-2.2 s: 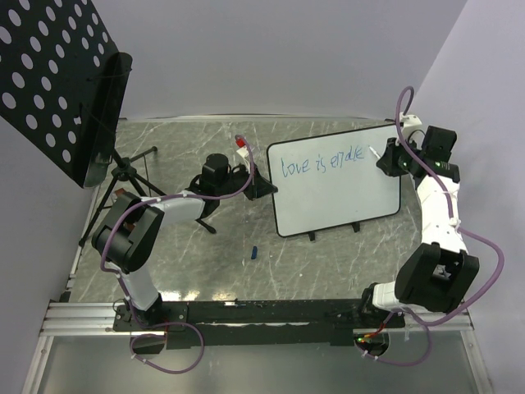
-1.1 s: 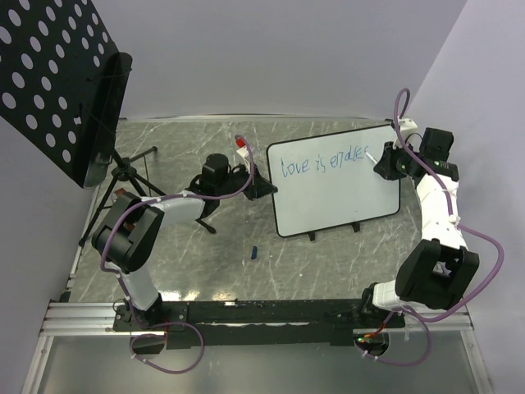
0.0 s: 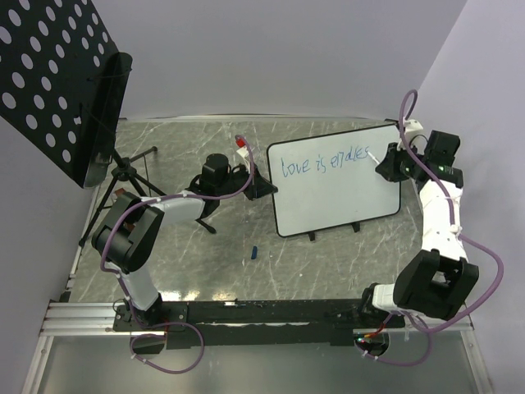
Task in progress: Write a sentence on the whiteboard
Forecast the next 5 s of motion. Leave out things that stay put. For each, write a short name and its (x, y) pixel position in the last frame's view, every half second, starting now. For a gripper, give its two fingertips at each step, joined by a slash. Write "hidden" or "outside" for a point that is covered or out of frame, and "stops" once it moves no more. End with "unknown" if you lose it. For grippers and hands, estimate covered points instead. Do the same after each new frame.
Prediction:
robot's right gripper: (377, 168)/(379, 168) (383, 163)/(386, 163) (384, 160)/(386, 160) (381, 162)/(383, 161) (381, 165)/(383, 165) (383, 168)/(385, 167) (379, 171)/(381, 171) (378, 157)/(380, 157) (371, 167)/(373, 166) stops

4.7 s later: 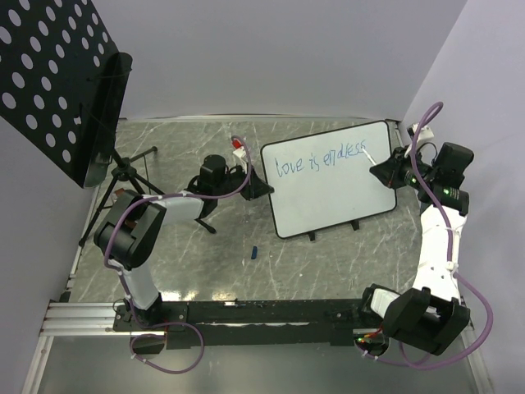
white marker: (375, 164) (376, 165) (376, 165) (375, 167) (371, 172) (368, 177) (363, 186) (357, 196) (355, 199) (354, 200) (347, 207)
robot's left gripper: (272, 189)/(273, 190) (268, 191)/(271, 193) (266, 194)/(271, 198) (262, 189)/(272, 197) (252, 184)/(268, 196) (239, 186)/(256, 197) (229, 203)/(244, 212) (243, 248)/(260, 253) (254, 249)/(262, 251) (247, 253)/(253, 255) (256, 251)/(256, 251)
robot's right gripper: (372, 168)/(374, 167) (373, 169)/(375, 168) (373, 168)/(375, 168) (374, 168)/(376, 168) (372, 170)/(374, 169) (368, 176)/(370, 175) (357, 195)/(359, 194) (352, 202)/(354, 201) (351, 203)/(352, 201) (350, 203)/(352, 202) (348, 208)/(350, 206)

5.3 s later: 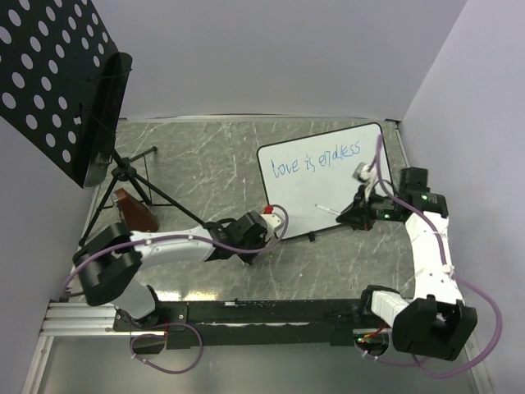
white marker: (340, 214) (323, 229) (313, 238) (311, 240) (311, 240) (311, 240) (310, 240) (308, 241) (310, 240) (310, 239) (319, 236)
blue marker cap: hidden hidden hidden hidden hidden hidden (276, 252) (243, 302) (228, 314) (222, 318) (222, 318)
robot's left gripper: (256, 253)/(256, 253) (267, 245)/(267, 245) (272, 246)/(272, 246) (272, 247)/(273, 247) (273, 247)/(273, 247) (273, 246)/(273, 247) (270, 250)/(270, 250) (269, 251)/(269, 251) (232, 210)/(253, 225) (231, 259)/(250, 267) (214, 299)/(231, 311)
robot's right gripper: (336, 218)/(337, 216) (314, 247)/(314, 245) (309, 245)/(309, 243) (309, 245)/(309, 243) (308, 246)/(308, 245) (308, 247)/(308, 245) (309, 245)/(309, 244) (308, 247)/(309, 245) (310, 245)/(310, 243) (310, 244)/(311, 242) (319, 239)/(319, 238)

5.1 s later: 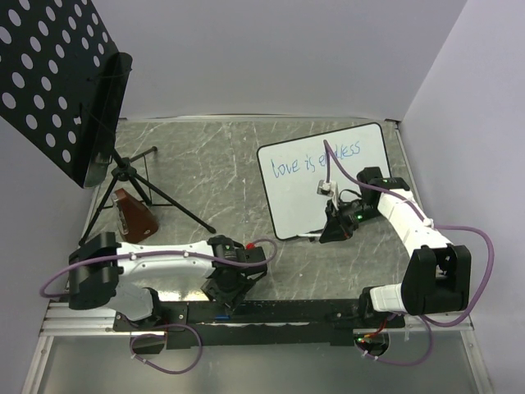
white marker: (321, 236) (322, 236) (322, 236) (323, 236) (324, 235) (324, 235) (326, 234) (332, 231) stops
blue marker cap: (222, 318) (220, 318) (216, 317) (221, 303) (239, 266) (247, 251) (249, 252) hidden hidden hidden hidden
robot's left gripper: (213, 300)/(228, 312) (214, 308)/(224, 318) (218, 313)/(220, 315) (234, 293)/(235, 294) (247, 250)/(248, 250) (233, 241)/(246, 241) (238, 231)/(242, 246) (251, 246)/(247, 259) (252, 244)/(247, 258) (253, 242)/(248, 256) (260, 246)/(257, 254)
robot's right gripper: (320, 240)/(320, 238) (321, 240)/(321, 238) (321, 240)/(322, 239) (322, 240)/(322, 238) (323, 239)/(323, 237) (323, 239)/(323, 237) (325, 238)/(325, 236) (331, 236)/(332, 234) stops

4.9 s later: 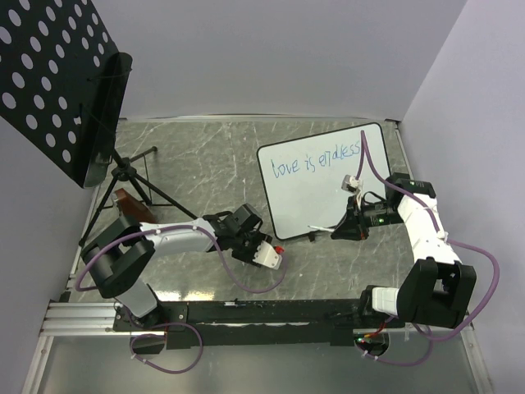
white marker: (332, 230) (333, 229) (334, 228) (335, 227) (319, 234) (309, 237) (303, 237) (299, 238) stops
robot's left gripper: (258, 244)/(253, 257) (258, 241)/(255, 252) (252, 240)/(250, 250) (255, 245)/(255, 245) (253, 249)/(253, 249) (265, 243)/(265, 243) (269, 247)/(269, 247) stops
robot's right gripper: (331, 235)/(332, 233) (332, 234)/(332, 232) (332, 233)/(333, 231) (333, 233)/(333, 231) (320, 239)/(320, 237) (303, 245)/(303, 244) (300, 241)/(300, 239) (299, 243)/(299, 242) stops

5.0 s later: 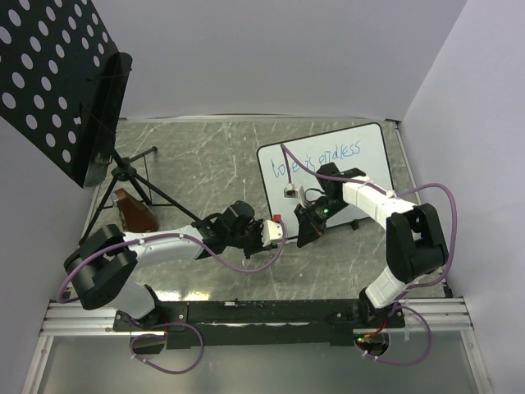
blue marker cap: (272, 245) (271, 245) (269, 245) (270, 244) (270, 244) (270, 244) hidden (207, 244) (208, 245) stops
robot's left gripper: (271, 247)/(271, 247) (267, 249)/(267, 249) (267, 248)/(267, 248) (268, 246)/(268, 246) (269, 246)/(269, 246) (272, 245)/(272, 245) (286, 241)/(286, 241) (260, 221)/(266, 231) (213, 229)/(235, 232) (201, 241)/(218, 242) (205, 244)/(213, 244)

